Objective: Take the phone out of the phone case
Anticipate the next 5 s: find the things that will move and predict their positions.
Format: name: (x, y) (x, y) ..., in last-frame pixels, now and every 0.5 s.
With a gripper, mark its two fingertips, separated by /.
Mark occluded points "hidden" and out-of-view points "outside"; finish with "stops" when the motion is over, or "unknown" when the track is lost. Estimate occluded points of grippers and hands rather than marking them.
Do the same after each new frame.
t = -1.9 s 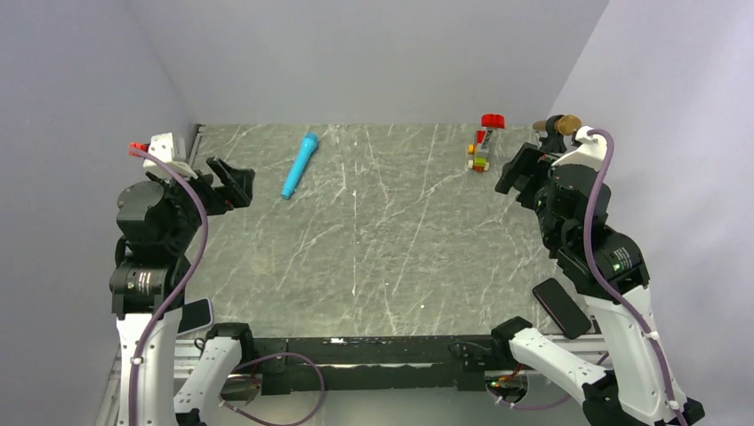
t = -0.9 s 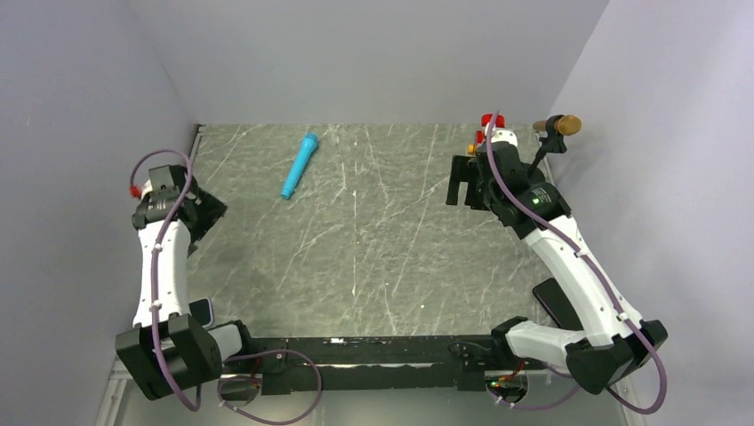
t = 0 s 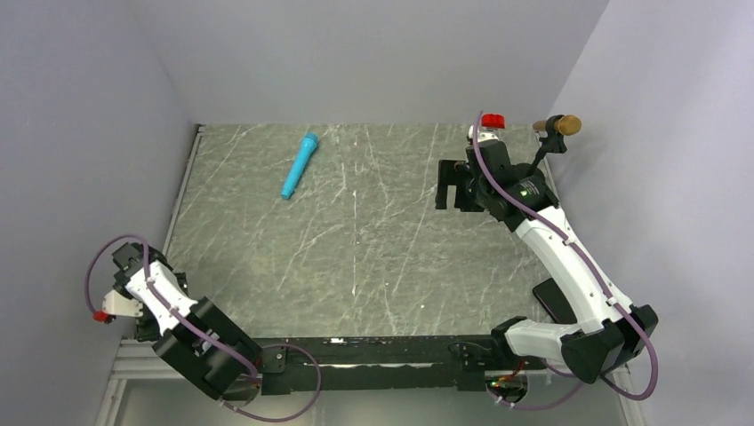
black smartphone: hidden hidden hidden (190, 304) (230, 261) (301, 247) (346, 265) (352, 262) (354, 257) (371, 239) (365, 232)
lavender phone case: hidden hidden hidden (190, 304) (230, 261) (301, 247) (346, 265) (352, 262) (354, 257) (371, 239) (365, 232)
robot's left gripper: (187, 333)/(184, 299) (190, 334)/(186, 300) (193, 333)/(188, 303) (193, 329)/(191, 302) (226, 271)/(237, 247) (297, 257)/(316, 244) (337, 276)/(359, 273) (345, 267)/(367, 266) (340, 263)/(367, 265) (330, 254)/(347, 253) (341, 255)/(349, 255)
robot's right gripper: (438, 199)/(475, 200) (433, 198)/(470, 198) (432, 195)/(468, 197) (435, 199)/(472, 202) (416, 220)/(448, 221) (374, 245)/(401, 248) (366, 237)/(387, 245) (358, 250)/(368, 254) (358, 251)/(359, 251) (376, 234)/(377, 235) (370, 224)/(370, 225)

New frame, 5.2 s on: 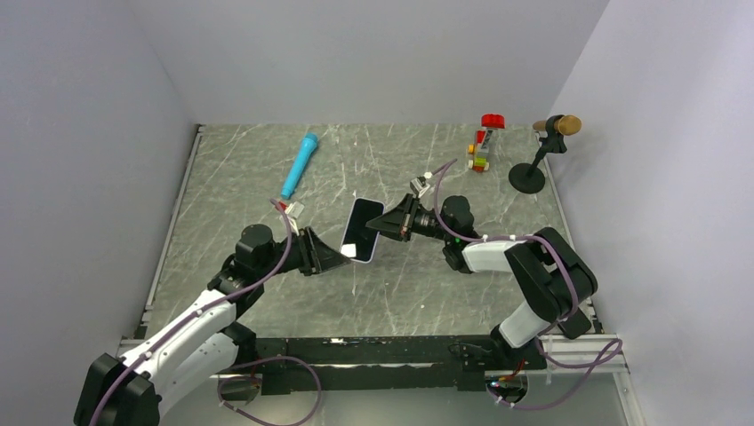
black smartphone: (362, 229) (360, 229) (359, 227) (356, 218) (353, 197) (350, 183) (346, 180) (345, 182) (346, 205) (349, 216) (351, 216)
lavender phone case: (362, 229) (360, 229) (359, 227) (356, 218) (353, 197) (350, 183) (346, 180) (345, 182) (346, 205) (349, 216) (351, 216)
robot's left gripper: (344, 259)/(349, 259) (345, 256)/(348, 256) (344, 252)/(345, 252) (342, 242)/(343, 243) (340, 221)/(339, 223) (339, 212)/(338, 213) (339, 216)/(338, 218) (337, 215)/(338, 216) (318, 228)/(327, 234) (312, 215)/(324, 220) (324, 209)/(336, 213)
robot's right gripper: (366, 225)/(367, 226) (364, 223)/(364, 224) (364, 223)/(364, 224) (359, 213)/(358, 214) (355, 188)/(354, 190) (352, 174)/(350, 176) (344, 171)/(343, 173) (344, 168)/(343, 171) (345, 195)/(343, 197) (347, 204)/(345, 206) (348, 202)/(346, 204)

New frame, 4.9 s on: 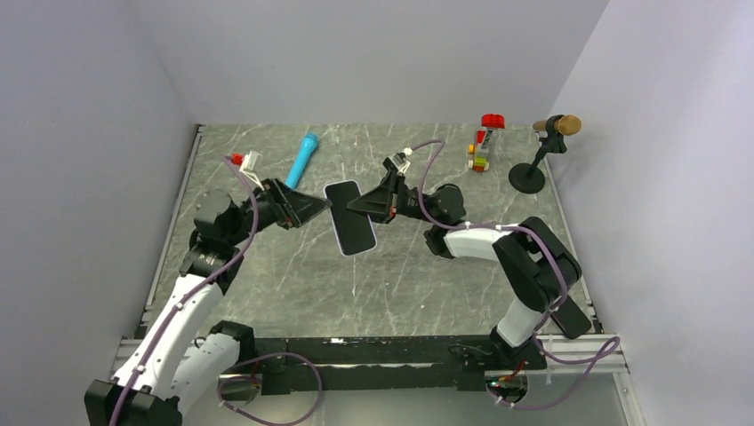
black smartphone: (350, 218) (352, 212) (350, 221) (350, 227) (341, 221) (340, 221) (338, 219) (333, 217) (331, 215) (335, 221) (336, 225)
lavender phone case: (350, 218) (352, 212) (350, 221) (350, 227) (341, 221) (340, 221) (338, 219) (333, 217) (331, 215) (335, 221) (336, 225)
robot's left gripper: (320, 200)/(330, 201) (331, 220)/(340, 223) (336, 207)/(342, 209) (345, 207)/(346, 207) (336, 201)/(337, 200) (336, 201)/(336, 200) (334, 198)/(334, 197) (330, 196)/(329, 195) (329, 192)/(328, 192) (335, 198)/(334, 197) (334, 201)/(334, 201)
robot's right gripper: (347, 204)/(346, 206) (350, 200)/(350, 201) (347, 211)/(347, 212) (345, 217)/(346, 217) (360, 244)/(364, 239) (360, 257)/(360, 254) (355, 258)/(355, 257) (352, 257)/(351, 254) (349, 254)/(349, 251) (358, 250)/(365, 241) (357, 269)/(356, 251)

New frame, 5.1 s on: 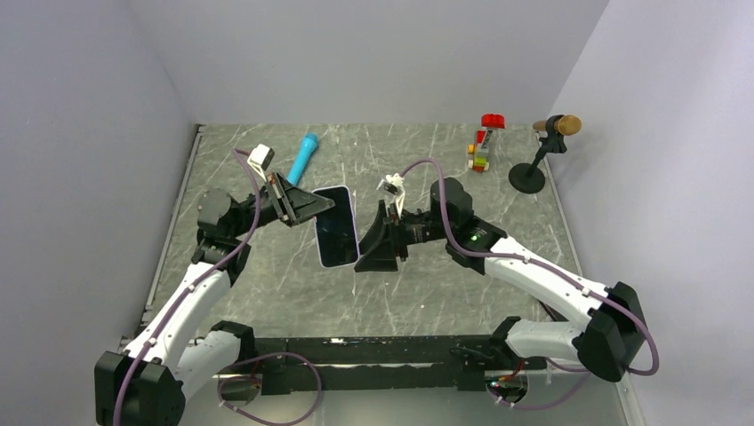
robot's left gripper: (334, 202)/(334, 201) (334, 205)/(334, 204) (331, 204)/(330, 204) (332, 200)/(331, 198) (334, 200)/(334, 198) (334, 198)/(334, 196) (334, 204)/(334, 202) (340, 207)/(340, 205) (344, 219)/(341, 209) (329, 228)/(325, 227) (323, 230)/(324, 232)
robot's right gripper: (354, 267)/(354, 253) (348, 266)/(348, 265) (339, 263)/(339, 260) (338, 246)/(339, 244) (358, 240)/(371, 230) (352, 248)/(358, 250) (344, 248)/(349, 251) (335, 248)/(339, 251) (339, 237)/(339, 237) (343, 228)/(343, 228) (343, 231)/(343, 232)

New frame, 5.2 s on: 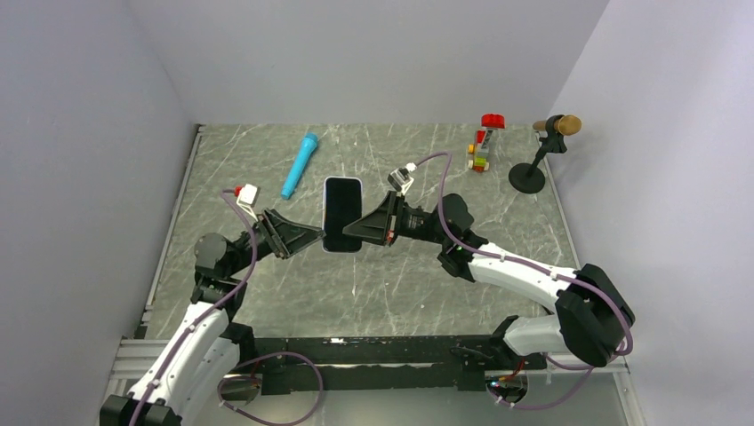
black smartphone: (343, 214) (343, 214) (344, 218) (340, 220) (335, 219) (334, 226) (341, 234) (363, 229) (381, 234) (389, 236) (368, 231)
lavender phone case: (343, 214) (343, 214) (344, 218) (340, 220) (335, 219) (316, 216) (271, 206) (237, 207) (230, 193) (228, 185) (229, 191)
robot's left gripper: (323, 230)/(325, 230) (322, 229)/(323, 231) (322, 232)/(324, 232) (326, 233)/(328, 233) (328, 230)/(329, 230) (316, 230)/(317, 230) (269, 217)/(270, 216) (228, 216)/(228, 214) (230, 201)/(230, 200) (217, 194)/(224, 168) (217, 206)/(228, 176)
robot's right gripper: (343, 231)/(343, 231) (344, 232)/(344, 232) (344, 234)/(344, 235) (339, 237)/(339, 237) (337, 238)/(337, 238) (333, 242)/(333, 242) (342, 250)/(342, 250) (364, 244)/(365, 244) (384, 253)/(385, 252) (392, 250)/(393, 249) (379, 234)/(380, 234)

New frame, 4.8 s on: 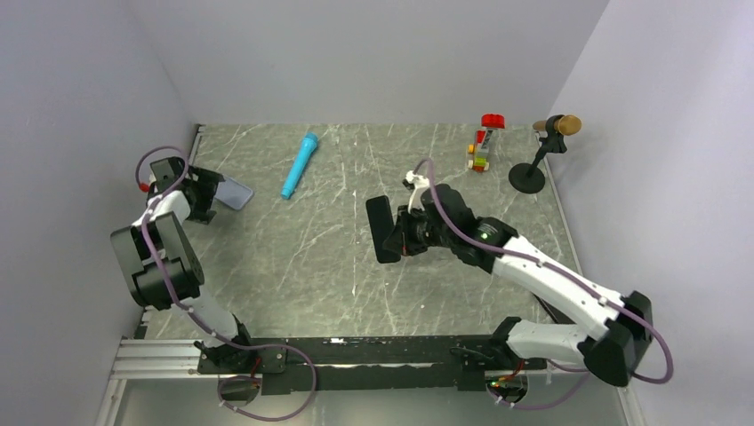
black smartphone: (383, 229) (345, 233) (335, 248) stops
robot's left gripper: (214, 211)/(223, 181) (235, 159)/(260, 136) (225, 152)/(256, 136) (214, 149)/(247, 133) (216, 150)/(249, 135) (216, 150)/(249, 135) (217, 150)/(250, 135) (218, 152)/(251, 136) stops
robot's right gripper: (387, 243)/(388, 243) (355, 242)/(356, 242) (345, 255)/(345, 254) (344, 257)/(345, 256) (345, 256)/(347, 254) (342, 243)/(351, 235) (361, 238)/(380, 223) (455, 221)/(484, 229) (548, 243)/(560, 271) (592, 301)/(585, 336) (592, 294)/(586, 329)

